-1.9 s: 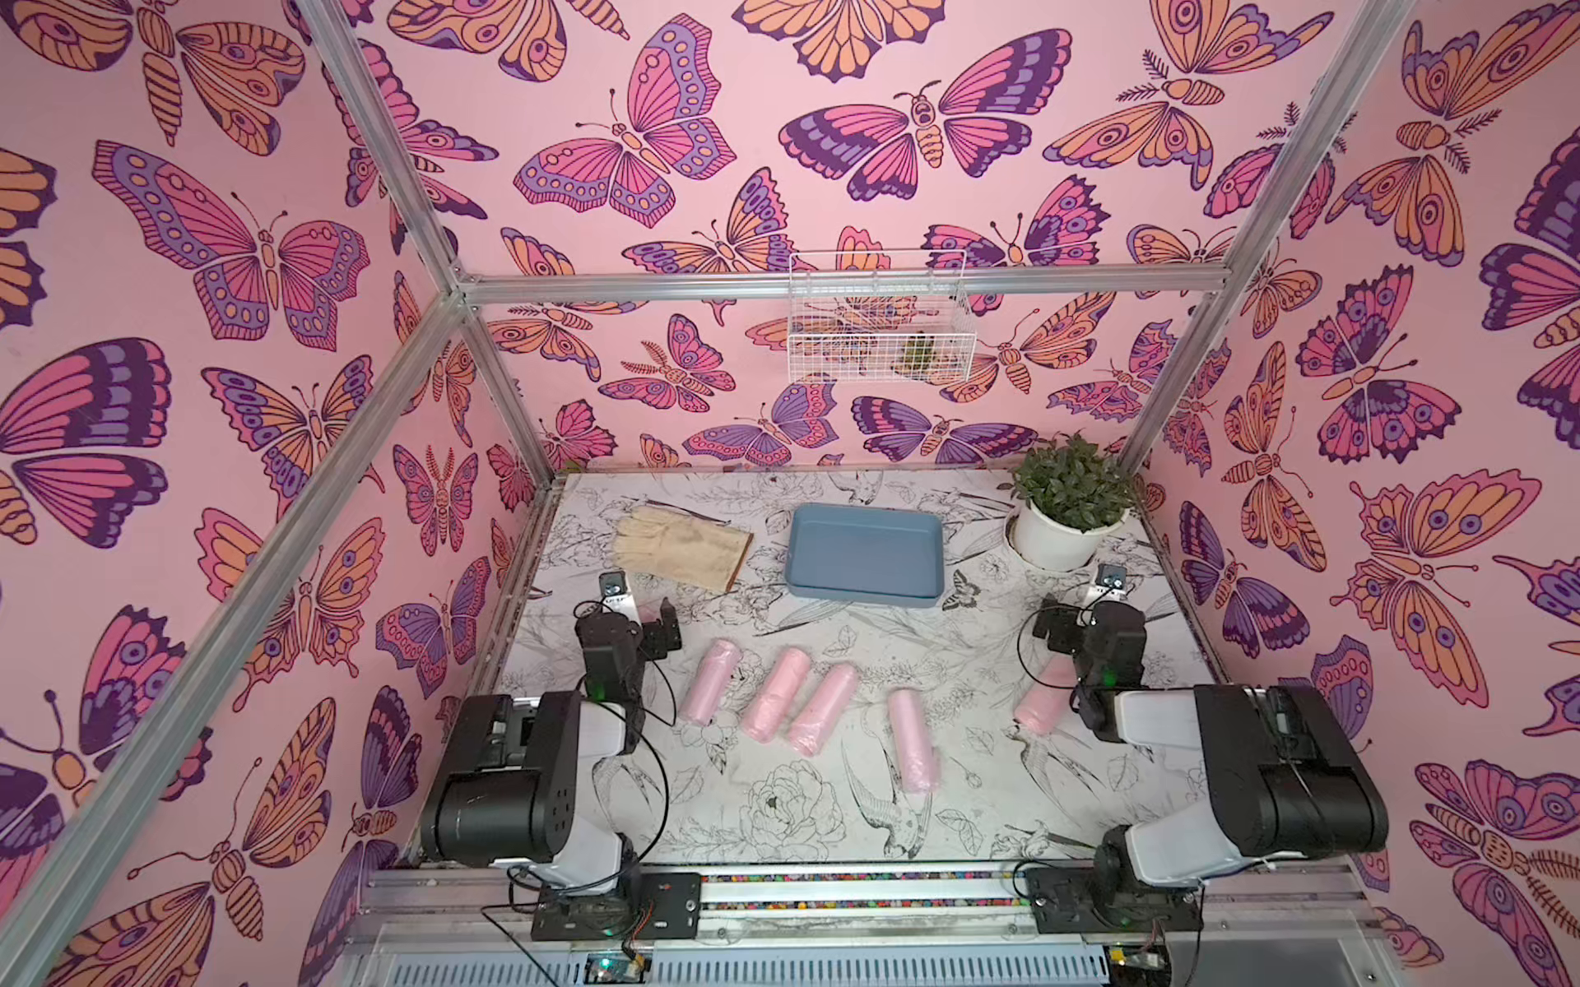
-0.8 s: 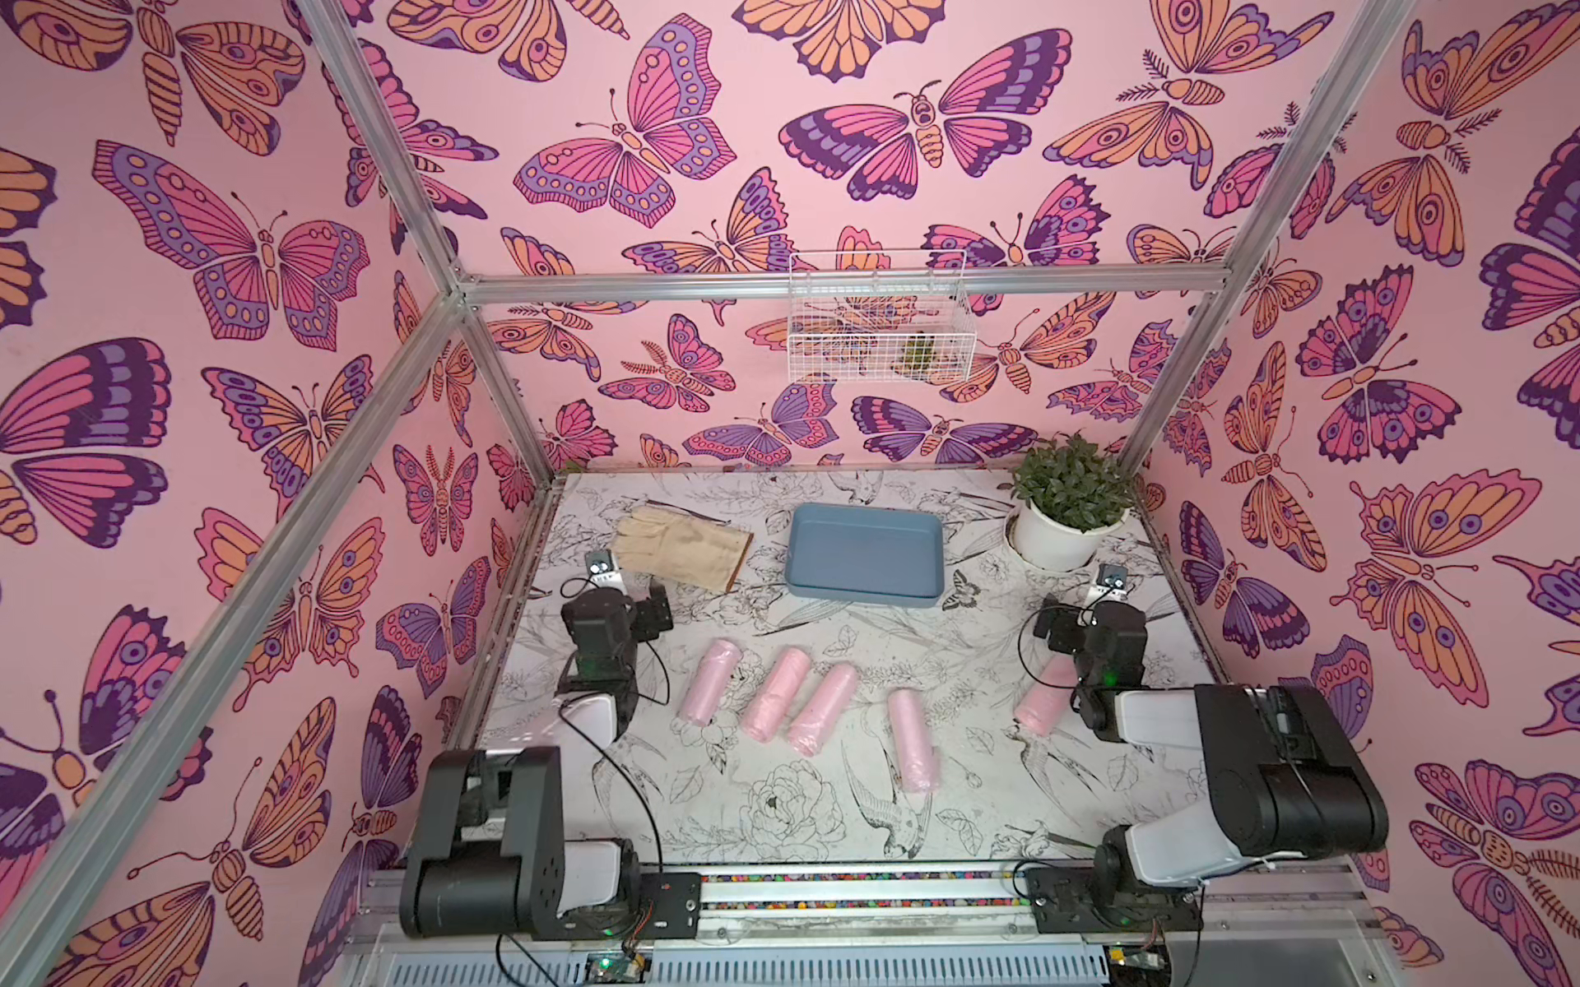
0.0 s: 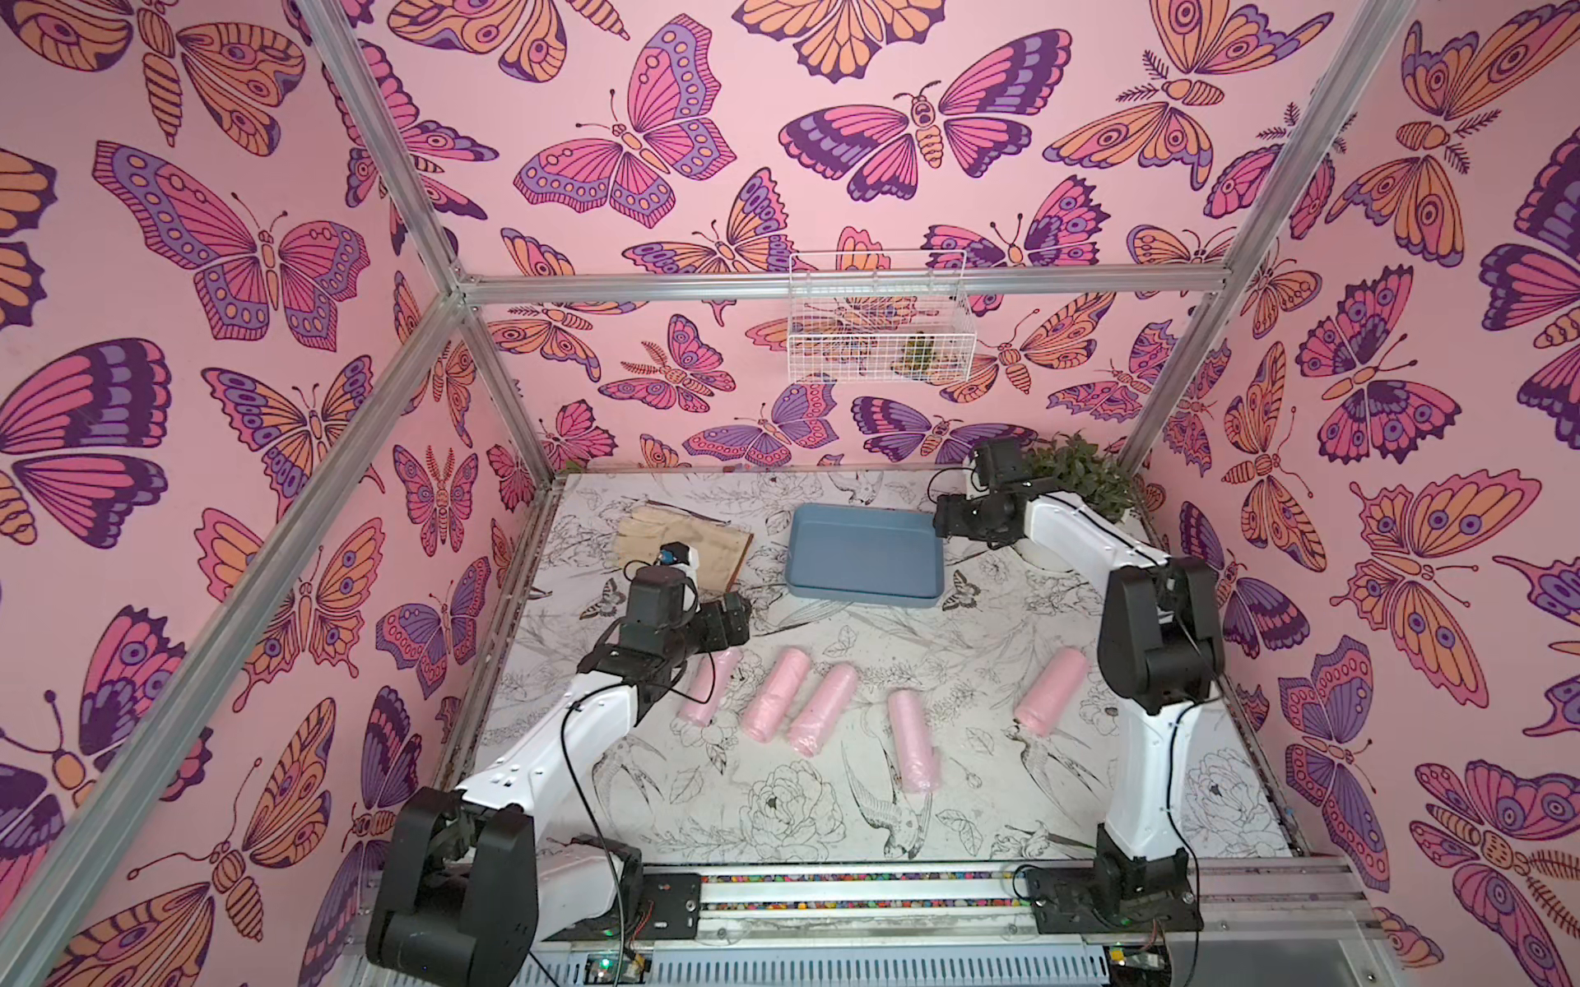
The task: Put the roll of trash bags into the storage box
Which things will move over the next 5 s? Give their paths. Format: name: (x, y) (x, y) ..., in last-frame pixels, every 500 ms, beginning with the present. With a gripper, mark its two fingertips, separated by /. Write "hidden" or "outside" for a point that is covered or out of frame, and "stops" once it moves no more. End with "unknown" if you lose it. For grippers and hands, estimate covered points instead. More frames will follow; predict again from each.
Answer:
blue storage box: (866, 553) (866, 553) (865, 570) (863, 594) stops
pink trash bag roll: (1049, 691) (1049, 691) (1049, 691) (1049, 691) (1049, 691) (1049, 691) (1049, 691) (1049, 691) (1049, 685) (1045, 666) (987, 606)
right gripper: (938, 528)/(943, 503) (932, 565)/(946, 553) (931, 597)/(950, 593) (932, 618)/(952, 613) (933, 623)/(954, 616) (984, 627)/(1020, 632) (1026, 646)/(1081, 680) (1024, 662)/(1080, 702) (1030, 672)/(1071, 702) (1028, 658)/(1065, 683) (970, 607)/(1007, 619)

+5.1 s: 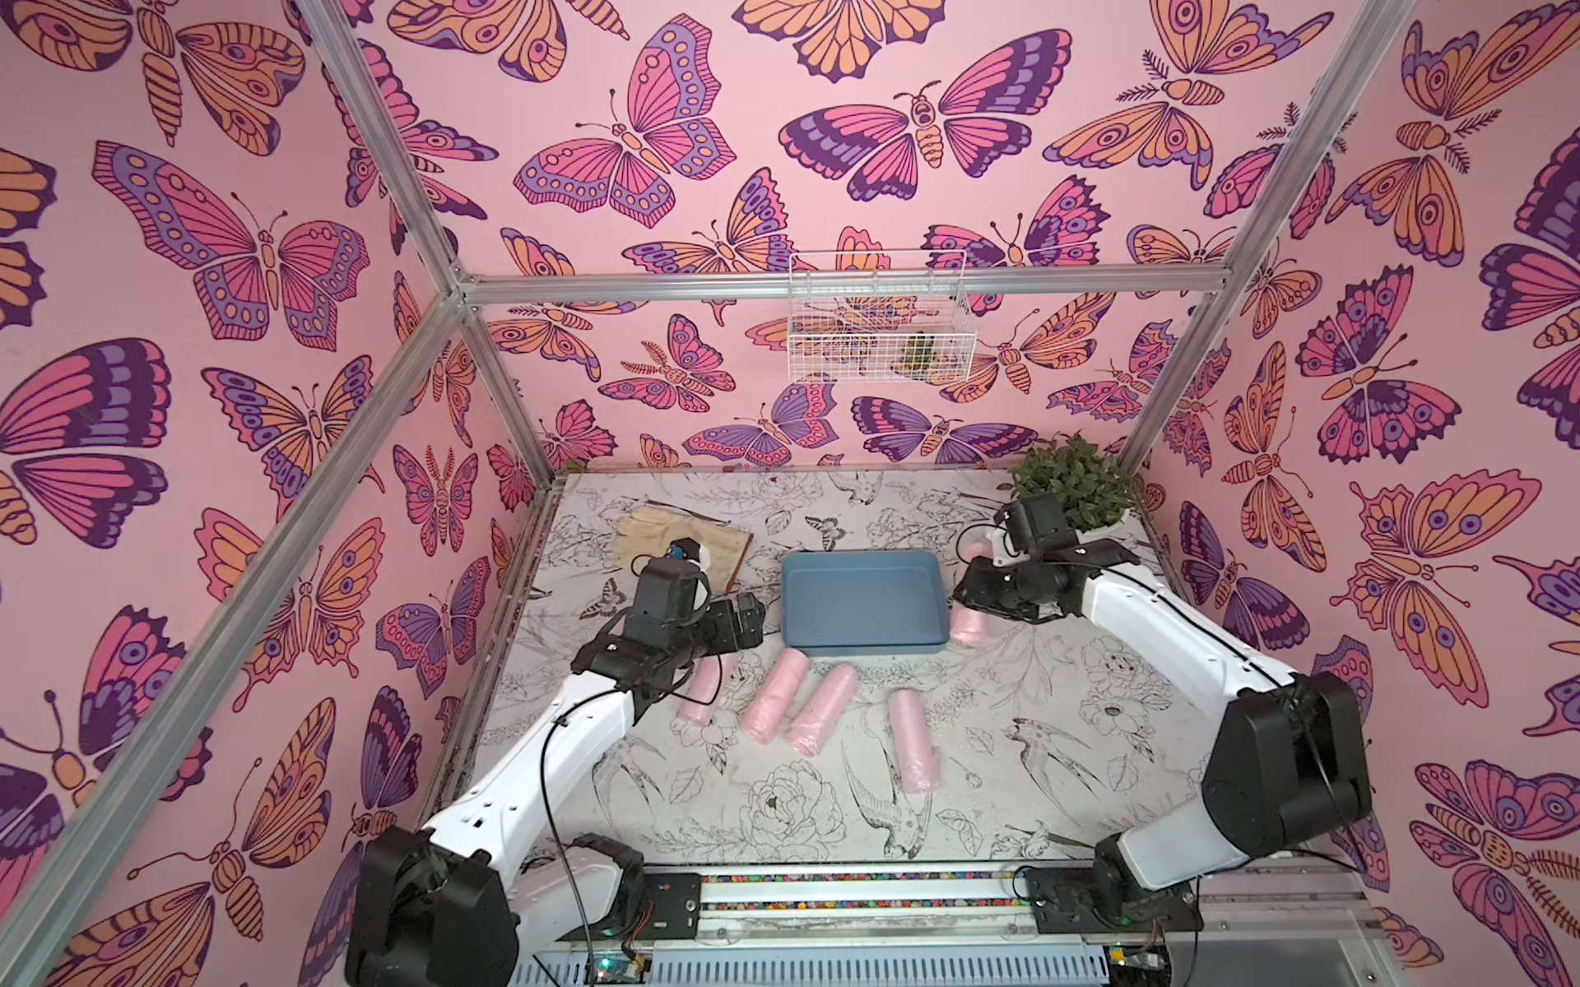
pink trash bag roll: (973, 592) (905, 583) (851, 586) (820, 591) (804, 597) stops
right gripper: (955, 595)/(992, 605) (888, 583)/(925, 590) (834, 586)/(871, 593) (803, 591)/(840, 598) (787, 597)/(826, 603) stops

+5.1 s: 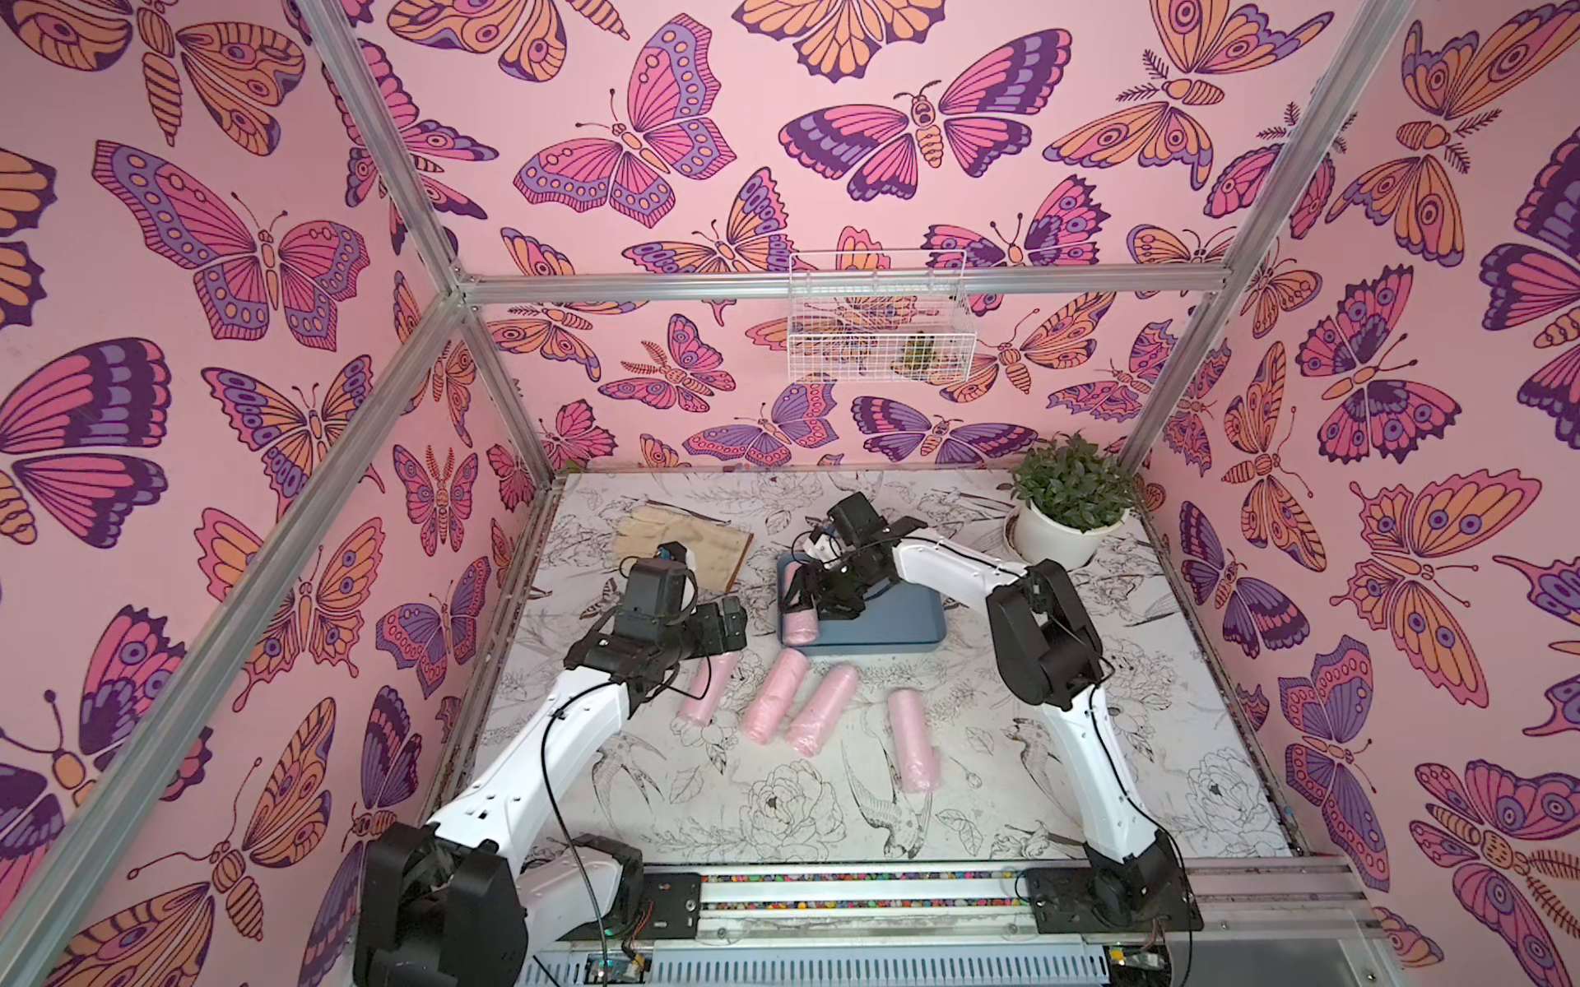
pink trash bag roll: (708, 681) (708, 681) (708, 681) (708, 681) (708, 681) (708, 681) (708, 681) (708, 681) (711, 681) (712, 673) (729, 629)
left gripper: (691, 602)/(741, 602) (693, 602)/(743, 602) (694, 603)/(743, 603) (694, 606)/(743, 606) (693, 617)/(742, 617) (690, 642)/(740, 643) (689, 660)/(737, 663) (690, 670)/(735, 673) (694, 676)/(731, 679) (695, 668)/(731, 670) (712, 623)/(746, 625)
right gripper: (783, 605)/(822, 607) (789, 607)/(826, 609) (785, 607)/(822, 609) (779, 606)/(818, 609) (792, 603)/(833, 609) (828, 598)/(868, 608) (856, 595)/(895, 607) (872, 595)/(910, 609) (883, 594)/(922, 609) stops

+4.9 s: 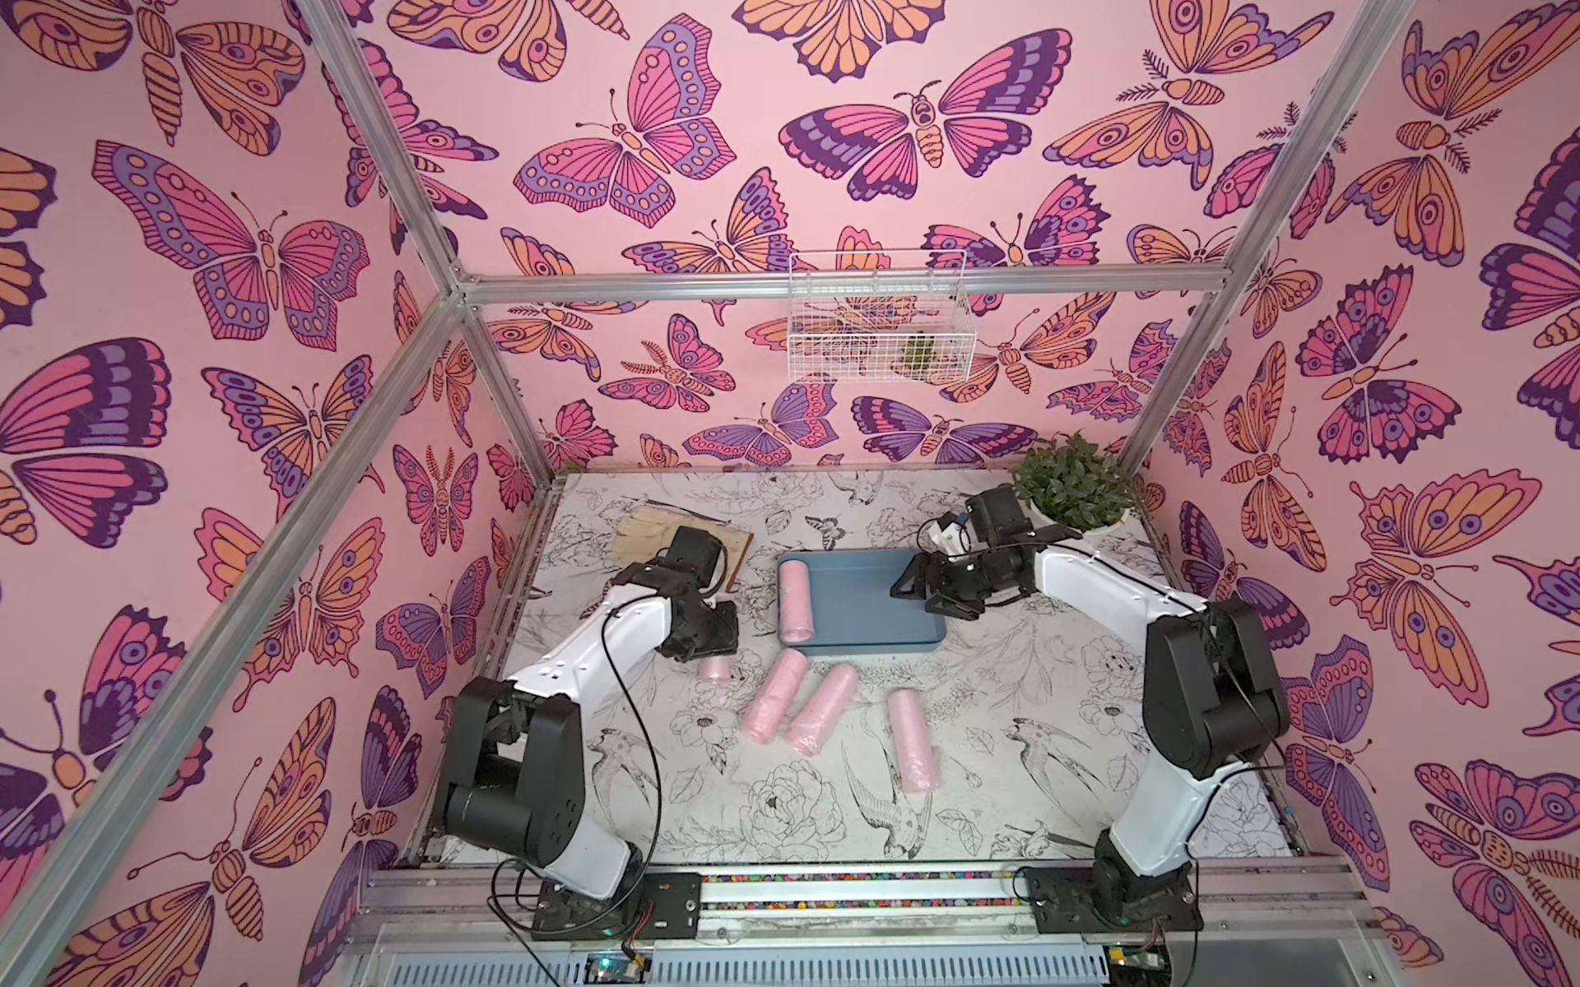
pink trash bag roll: (716, 642) (778, 590) (819, 584) (825, 590) stops
left gripper: (699, 634)/(733, 637) (761, 585)/(795, 587) (804, 579)/(838, 579) (810, 585)/(845, 585) (817, 592)/(852, 592) (811, 594)/(854, 594) (792, 571)/(838, 571) (740, 616)/(775, 614) (728, 649)/(758, 644) (728, 649)/(758, 644) (699, 642)/(731, 637)
right gripper: (891, 590)/(928, 609) (900, 587)/(937, 607) (914, 588)/(951, 608) (917, 591)/(954, 611) (921, 595)/(958, 614) (921, 595)/(958, 614) (895, 579)/(932, 597) (851, 591)/(884, 606) (825, 597)/(854, 612) (820, 595)/(849, 609) (832, 582)/(864, 597)

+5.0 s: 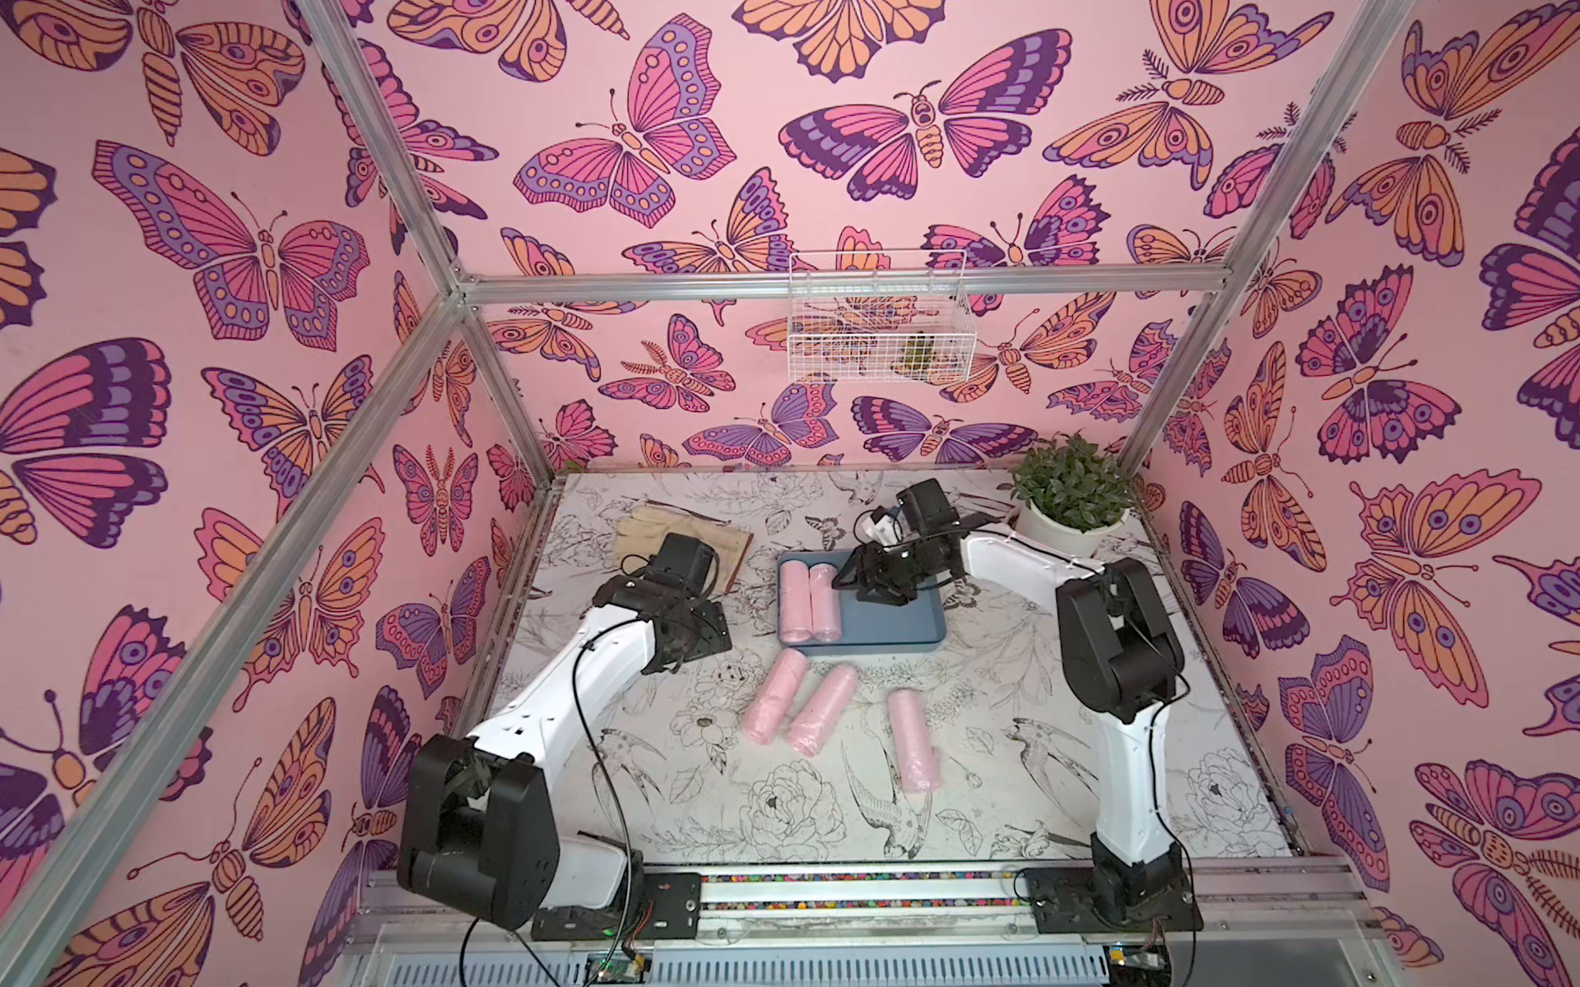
pink trash bag roll: hidden hidden (620, 649) (622, 649) (629, 647) (635, 646) (664, 617) (775, 570) (844, 584) (853, 594) (856, 600)
left gripper: (699, 642)/(731, 637) (656, 636)/(697, 637) (617, 630)/(665, 637) (608, 638)/(661, 638) (610, 645)/(660, 638) (615, 646)/(659, 637) (644, 619)/(686, 612) (758, 570)/(797, 565) (827, 584)/(864, 582) (835, 593)/(873, 591) (835, 594)/(880, 592)
right gripper: (832, 582)/(864, 597) (856, 587)/(888, 605) (879, 596)/(911, 613) (884, 597)/(916, 614) (885, 597)/(916, 614) (886, 597)/(918, 614) (896, 592)/(928, 609) (916, 590)/(948, 609) (929, 588)/(958, 610) stops

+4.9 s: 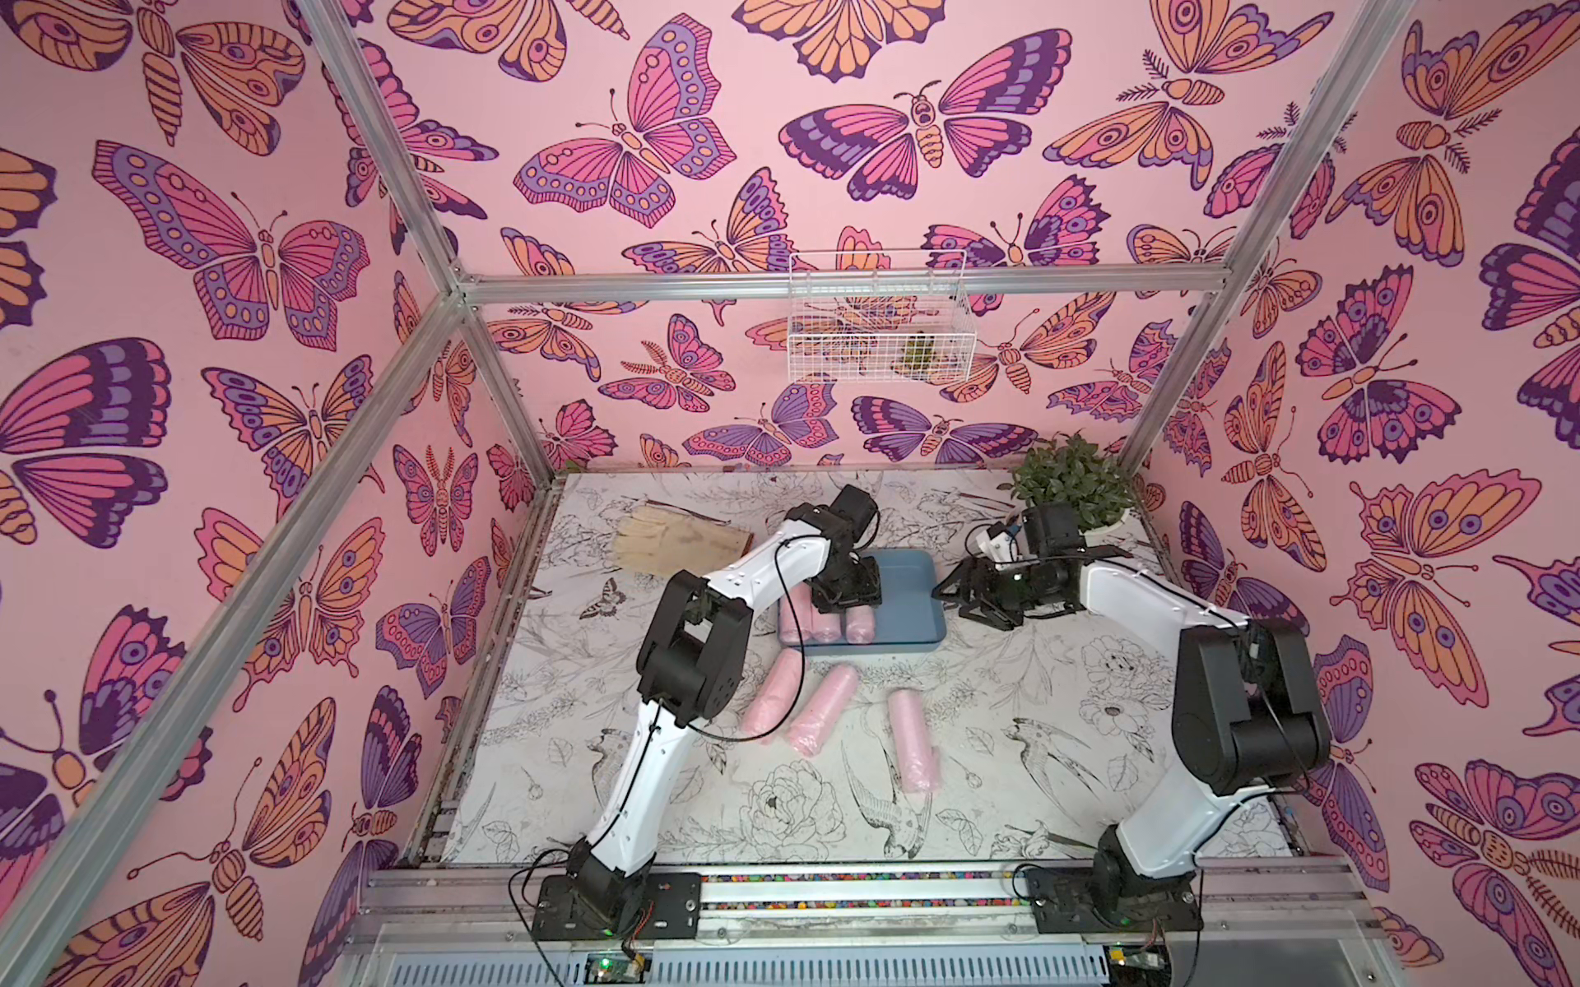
left gripper: (837, 597)/(879, 595) (823, 585)/(874, 582) (771, 593)/(819, 590) (742, 630)/(784, 625) (741, 632)/(783, 627) (739, 633)/(781, 629) (733, 635)/(775, 630) stops
right gripper: (931, 592)/(960, 614) (922, 581)/(952, 602) (879, 587)/(911, 604) (858, 596)/(886, 611) (857, 595)/(885, 608) (855, 593)/(884, 606) (872, 632)/(908, 637) (901, 711)/(948, 703) (892, 724)/(941, 712) (896, 737)/(941, 725) (903, 738)/(941, 728)

